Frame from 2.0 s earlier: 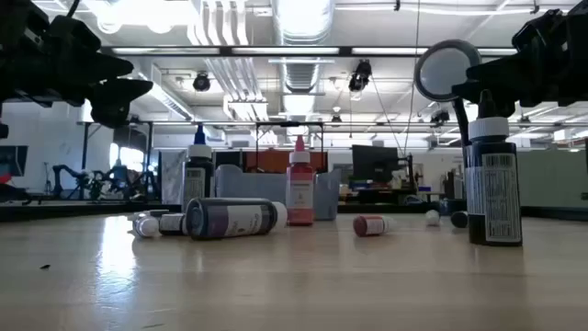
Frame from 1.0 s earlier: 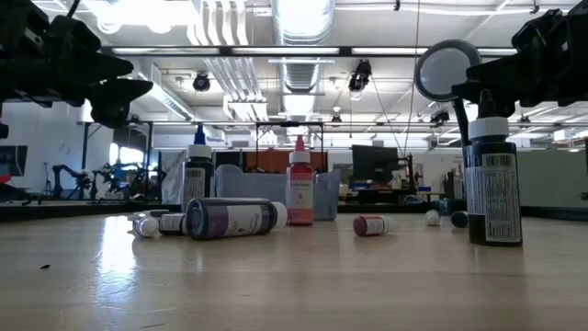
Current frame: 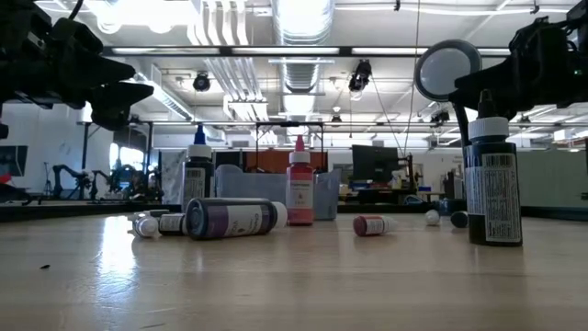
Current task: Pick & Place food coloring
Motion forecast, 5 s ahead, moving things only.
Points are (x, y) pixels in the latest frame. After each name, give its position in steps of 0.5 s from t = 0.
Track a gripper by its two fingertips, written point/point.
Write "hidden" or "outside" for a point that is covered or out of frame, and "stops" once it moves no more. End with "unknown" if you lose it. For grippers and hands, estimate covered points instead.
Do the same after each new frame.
large black food coloring bottle: (492, 177) (492, 177) (492, 177) (492, 177) (492, 177) (492, 177) (492, 177) (492, 177) (501, 176) (510, 175) (411, 144)
robot's left gripper: (149, 101)/(138, 90) (149, 102)/(137, 90) (152, 64)/(143, 41) stops
robot's right gripper: (453, 87)/(448, 99) (447, 88)/(449, 108) (452, 26)/(443, 57) (450, 71)/(459, 109) (516, 78)/(517, 107) (539, 88)/(529, 105) (508, 108)/(501, 121) (492, 125)/(480, 137) (485, 130)/(474, 142) (499, 138)/(491, 144) (384, 76)/(387, 81)

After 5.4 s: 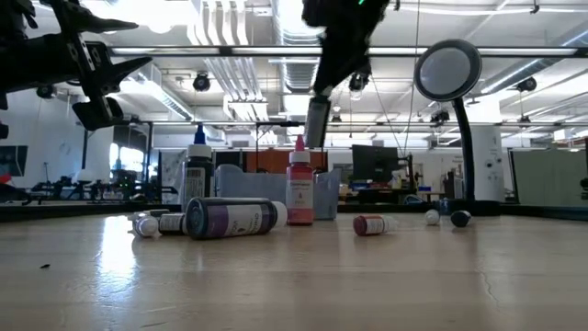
large black food coloring bottle: (318, 116) (307, 180) (306, 185) stops
large pink food coloring bottle: (300, 185) (300, 185) (300, 185) (300, 185) (300, 185) (300, 185) (300, 185) (301, 185) (284, 133) (276, 164) (274, 209)
robot's left gripper: (151, 66)/(145, 42) (149, 83)/(145, 58) (145, 92)/(142, 67) (145, 92)/(142, 67) (145, 93)/(142, 67) (145, 92)/(143, 67) (146, 93)/(143, 68) (146, 93)/(143, 68) (146, 94)/(143, 69) (147, 96)/(145, 72) (150, 114)/(150, 91)
robot's right gripper: (315, 96)/(319, 98) (297, 148)/(302, 148) (303, 140)/(310, 140) (315, 129)/(313, 132) (304, 134)/(305, 135) (296, 140)/(299, 141) (289, 147)/(292, 147) (294, 156)/(299, 157) (288, 124)/(292, 127) (290, 131)/(296, 133) (297, 162)/(304, 163)

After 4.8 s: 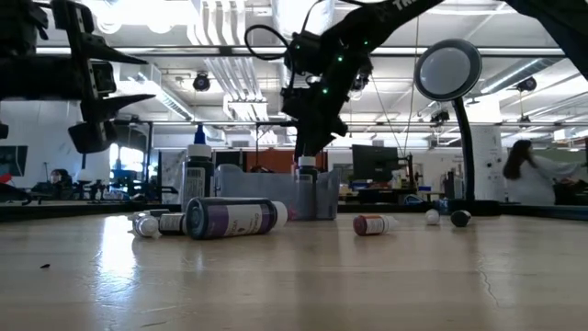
large pink food coloring bottle: (275, 209) (273, 210) (273, 210) (273, 210) (273, 210) (273, 210) (273, 210) (247, 158) (232, 105) (280, 106) (303, 127)
robot's left gripper: (152, 103)/(151, 80) (145, 139)/(149, 119) (156, 143)/(162, 128) (158, 152)/(165, 139) stops
robot's right gripper: (296, 162)/(302, 162) (309, 135)/(317, 137) (261, 132)/(266, 130) (239, 163)/(242, 163) (239, 191)/(241, 185) (254, 217)/(253, 210) (250, 215)/(249, 210) (227, 149)/(233, 151) (204, 89)/(212, 97) (272, 98)/(283, 106) (291, 124)/(301, 132)

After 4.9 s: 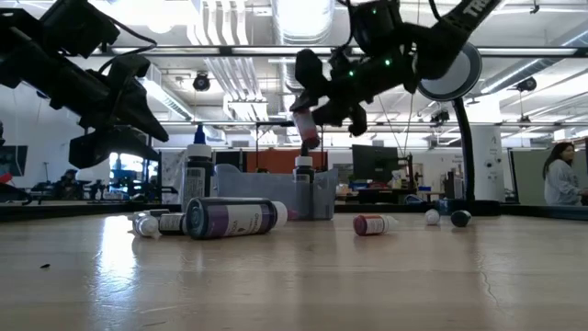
large pink food coloring bottle: (304, 122) (300, 144) (297, 167) (299, 185) stops
small dark bottle with white label: (149, 219) (149, 219) (149, 219) (149, 219) (149, 219) (149, 219) (149, 219) (149, 218) (155, 195) (208, 150) (279, 117)
robot's left gripper: (159, 151)/(166, 139) (158, 151)/(166, 139) (158, 152)/(165, 139) (158, 152)/(165, 139) (158, 152)/(165, 139) (145, 175)/(153, 163) (144, 187)/(152, 183) (145, 218)/(149, 219) (148, 222)/(149, 222) (228, 104)/(229, 102) (275, 130)/(283, 126)
robot's right gripper: (291, 113)/(301, 122) (282, 146)/(292, 154) (283, 157)/(294, 165) (289, 161)/(304, 170) (293, 126)/(306, 137) (336, 121)/(348, 131) (363, 124)/(377, 134) (369, 123)/(384, 134) (368, 123)/(384, 135) (375, 93)/(388, 103) (401, 104)/(408, 111)

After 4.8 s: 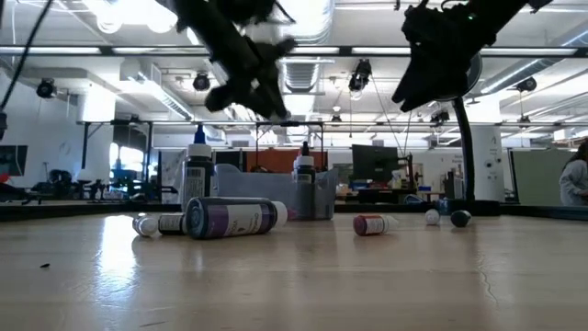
small white-capped bottle: (433, 218) (433, 218) (433, 218) (433, 218) (435, 217) (430, 217) (346, 126) (290, 107) hidden hidden hidden
small dark green bottle: (460, 219) (460, 219) (460, 219) (463, 219) (471, 219) stops
robot's left gripper: (278, 118)/(281, 117) (246, 112)/(260, 109) (138, 133)/(133, 127) (89, 155)/(85, 147) (109, 144)/(111, 134) (132, 135)/(142, 123) (141, 135)/(153, 125) (143, 135)/(154, 126) (144, 135)/(151, 128) (135, 141)/(140, 132) (146, 140)/(153, 131)
robot's right gripper: (395, 104)/(402, 111) (402, 101)/(406, 110) (416, 170)/(410, 173) (436, 194)/(412, 185) (449, 225)/(422, 218) (435, 223)/(423, 221) (342, 147)/(341, 148) (261, 88)/(269, 97) (407, 134)/(426, 133) (454, 193)/(486, 196) (460, 203)/(492, 205)

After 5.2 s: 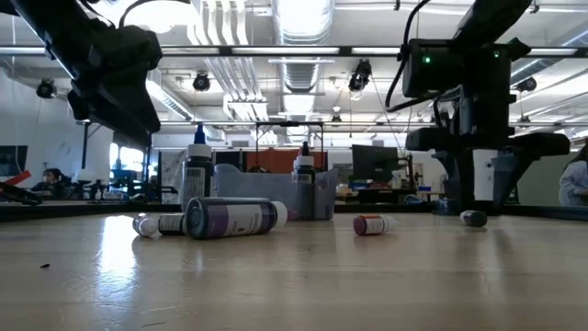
robot's left gripper: (150, 139)/(159, 131) (150, 140)/(159, 132) (150, 140)/(159, 131) (151, 139)/(160, 131) (155, 136)/(165, 127) (161, 132)/(172, 120) (162, 131)/(171, 120) (163, 130)/(173, 119) (164, 130)/(174, 118) (163, 130)/(173, 118) (156, 136)/(165, 125)
robot's right gripper: (463, 207)/(497, 209) (457, 216)/(491, 221) (459, 221)/(486, 225) (463, 225)/(476, 226) (308, 103)/(312, 108) (273, 101)/(290, 111) (478, 113)/(453, 121) outside outside outside (472, 173)/(458, 170)

